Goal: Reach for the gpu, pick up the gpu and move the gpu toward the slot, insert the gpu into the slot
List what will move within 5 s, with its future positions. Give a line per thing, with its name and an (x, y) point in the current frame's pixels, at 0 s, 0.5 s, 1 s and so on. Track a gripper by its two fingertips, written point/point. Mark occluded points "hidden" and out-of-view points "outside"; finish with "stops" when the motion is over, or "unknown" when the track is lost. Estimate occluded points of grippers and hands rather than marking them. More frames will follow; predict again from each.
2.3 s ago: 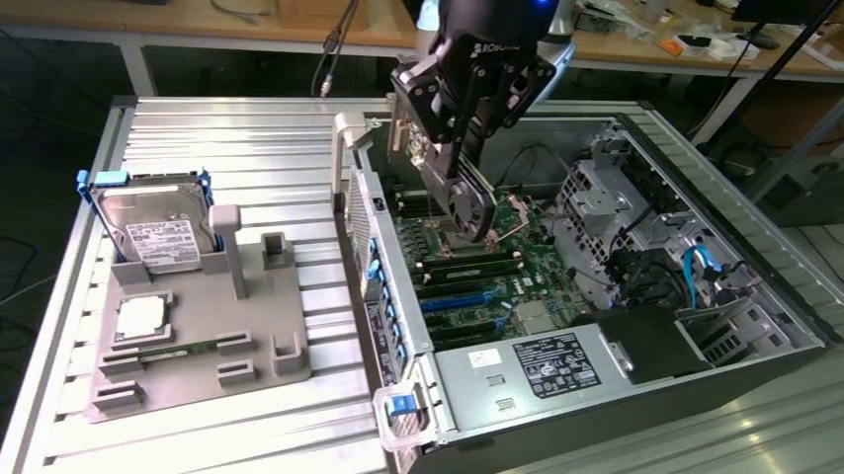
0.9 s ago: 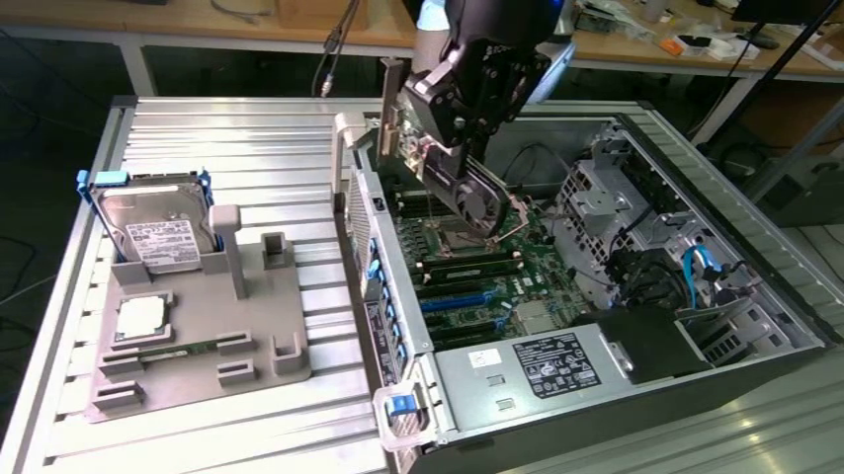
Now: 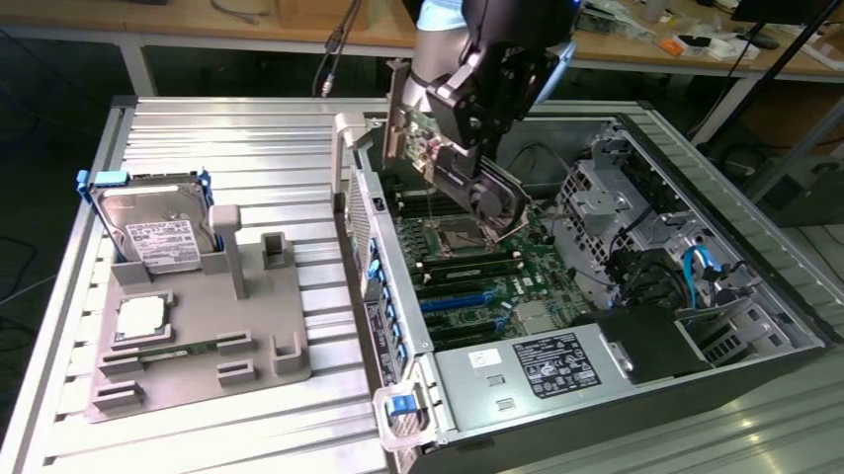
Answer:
graphics card: (456, 170) (457, 168) (458, 166) (458, 165) (459, 164) (462, 163) (466, 163) (468, 164) (471, 165) stops
gripper: (479, 161)/(466, 169) (481, 160)/(469, 169) (483, 160)/(472, 169) (484, 159)/(475, 169) (485, 158)/(477, 169) (489, 158)/(483, 168) (494, 157)/(488, 168) (497, 157)/(493, 168) (500, 156)/(497, 168) (503, 156)/(500, 168) (505, 155)/(504, 167)

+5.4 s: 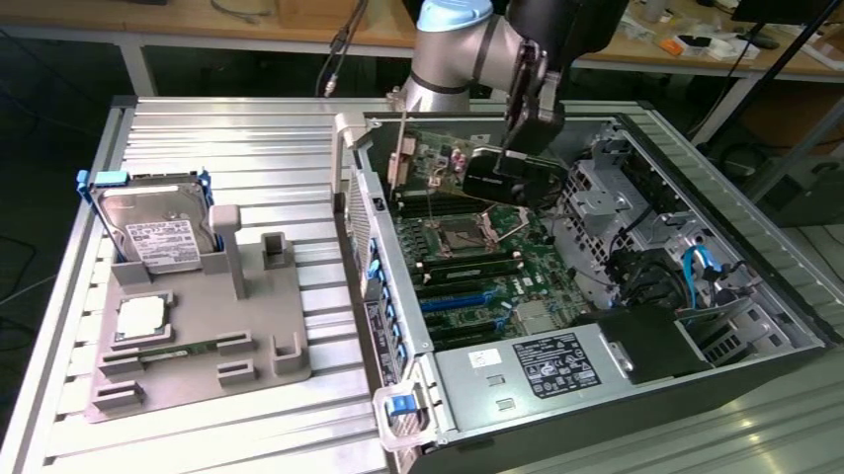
graphics card: (477, 166) (480, 167) (486, 168) (492, 169) (500, 170) (507, 171) (511, 172) (514, 172) (517, 173) stops
gripper: (507, 155)/(507, 167) (509, 155)/(510, 167) (511, 154)/(514, 167) (521, 154)/(524, 166) (531, 154)/(535, 166) (536, 153)/(541, 166) (540, 153)/(546, 166) (543, 154)/(549, 166) (545, 156)/(550, 168) (548, 155)/(554, 168) (550, 155)/(557, 168)

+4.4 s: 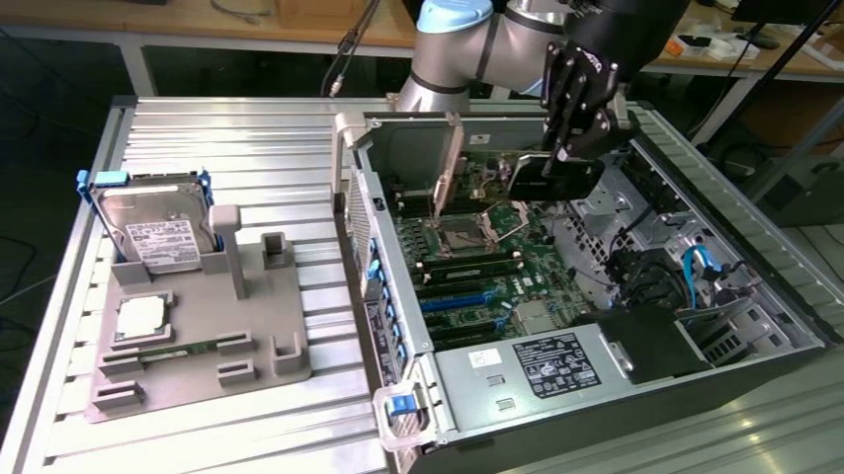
graphics card: (520, 174) (521, 175) (520, 180) (513, 192) (506, 205) (500, 217) (493, 229) (488, 241) (482, 253) (477, 264) (471, 274)
gripper: (548, 156)/(553, 168) (549, 155)/(556, 168) (550, 155)/(557, 168) (550, 155)/(557, 168) (550, 155)/(557, 168) (546, 164)/(553, 176) (525, 191)/(531, 204) (508, 236)/(514, 248) (500, 252)/(506, 264) (496, 254)/(501, 267) (493, 256)/(498, 269)

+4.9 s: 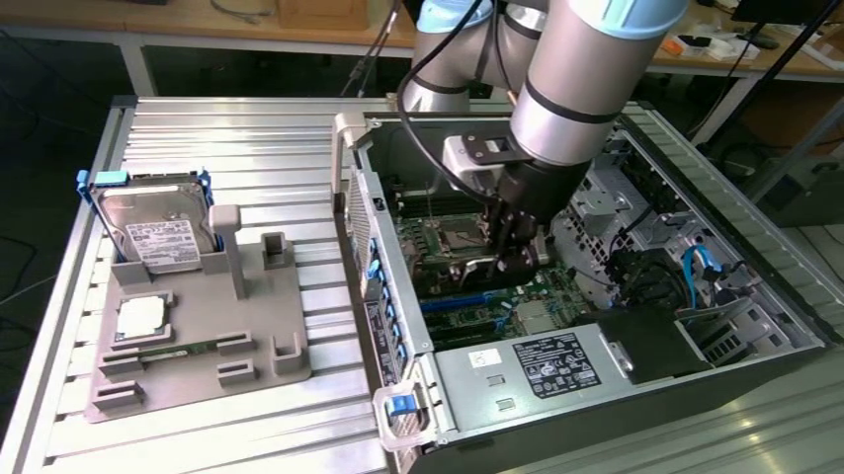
graphics card: (472, 274) (468, 275) (465, 275) (464, 275) (463, 274) (462, 275) (460, 276) (459, 278) stops
gripper: (494, 256)/(498, 268) (488, 258)/(493, 270) (485, 259)/(490, 271) (484, 259)/(488, 272) (483, 259)/(487, 272) (480, 260)/(484, 272) (475, 261)/(480, 273) stops

